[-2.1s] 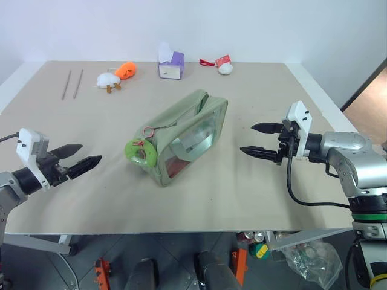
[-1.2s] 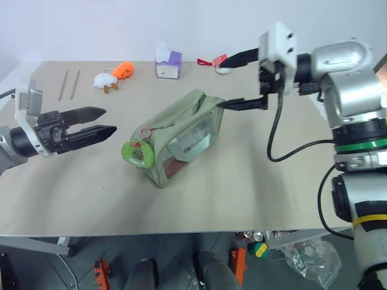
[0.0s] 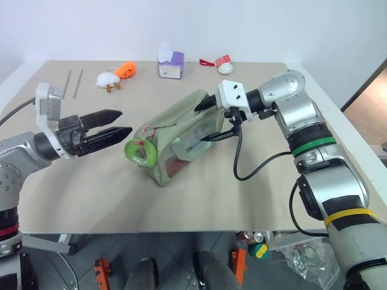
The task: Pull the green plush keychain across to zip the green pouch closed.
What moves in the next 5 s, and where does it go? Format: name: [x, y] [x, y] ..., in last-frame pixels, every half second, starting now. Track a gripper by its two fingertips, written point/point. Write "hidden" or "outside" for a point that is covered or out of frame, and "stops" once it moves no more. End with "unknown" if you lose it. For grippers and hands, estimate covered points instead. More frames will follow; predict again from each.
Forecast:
green zip pouch: [181, 136] [183, 135] [190, 133] [198, 135] [197, 137] stops
green plush keychain: [141, 152] [141, 148] [141, 136] [145, 127] [143, 126] stops
left gripper: [123, 112]/[132, 129] [128, 115]/[138, 130] [126, 117]/[136, 132] [124, 117]/[135, 132] [125, 117]/[136, 132] [126, 117]/[137, 132] [127, 118]/[137, 134] [128, 118]/[138, 132] [133, 110]/[142, 128] [122, 117]/[134, 130] [120, 119]/[135, 128]
right gripper: [194, 110]/[200, 140] [198, 115]/[198, 129] [207, 115]/[203, 125] [213, 114]/[208, 127] [204, 116]/[199, 133] [196, 118]/[190, 140] [247, 101]/[238, 123] [252, 117]/[244, 137] [244, 131]/[236, 148] [240, 144]/[237, 146] [239, 144]/[236, 146]

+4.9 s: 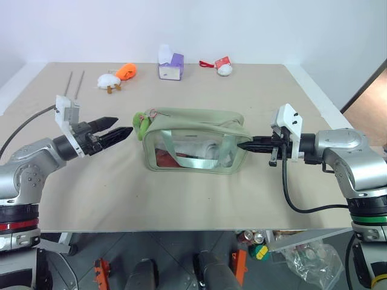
green zip pouch: [196, 140] [196, 140] [196, 140] [195, 140] [195, 140] [194, 140] [194, 140] [194, 140] [193, 140] [189, 132] [188, 130]
green plush keychain: [141, 124] [142, 124] [142, 123] [148, 108] [162, 91] [170, 101] [179, 110] [179, 110] [178, 111] [173, 97] [172, 94]
left gripper: [119, 118]/[133, 128] [128, 123]/[141, 130] [136, 123]/[143, 128] [146, 107]/[148, 110] [150, 88]/[153, 93] [139, 100]/[147, 111] [129, 113]/[140, 129] [144, 129]/[152, 140] [149, 132]/[151, 134] [144, 118]/[145, 120] [143, 116]/[144, 118]
right gripper: [239, 144]/[236, 146] [239, 144]/[236, 146] [239, 144]/[236, 146] [239, 144]/[236, 146] [239, 144]/[236, 146] [238, 144]/[236, 146] [238, 144]/[235, 146] [237, 144]/[235, 146] [238, 145]/[235, 147] [242, 140]/[233, 161] [235, 101]/[222, 127]

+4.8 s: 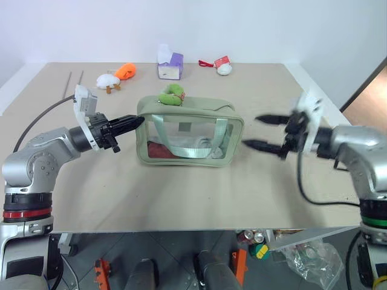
green zip pouch: [189, 131] [188, 129] [191, 130] [192, 138] stops
green plush keychain: [172, 95] [172, 93] [175, 94] [174, 105] [173, 106] [173, 106] [172, 106] [172, 105] stops
left gripper: [143, 117]/[145, 119] [143, 115]/[144, 117] [146, 117]/[147, 119] [149, 129]/[150, 131] stops
right gripper: [255, 118]/[242, 142] [207, 75]/[192, 105] [180, 76]/[166, 108] [177, 68]/[163, 99] [172, 81]/[161, 113] [170, 86]/[161, 118] [172, 85]/[163, 118] [174, 83]/[166, 117] [174, 83]/[166, 116] [173, 88]/[168, 115] [173, 95]/[170, 110]

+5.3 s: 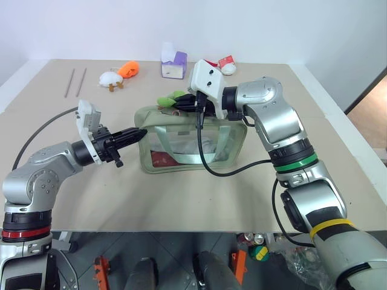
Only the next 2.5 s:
green zip pouch: [190, 138] [192, 135] [197, 138] [199, 145] [197, 147] [193, 148]
green plush keychain: [172, 100] [210, 69] [262, 97] [266, 134] hidden hidden
right gripper: [174, 99]/[172, 106] [214, 68]/[210, 76] [264, 98]/[262, 102] [264, 136]/[264, 140] [262, 148]/[262, 151] [247, 159]/[247, 163]

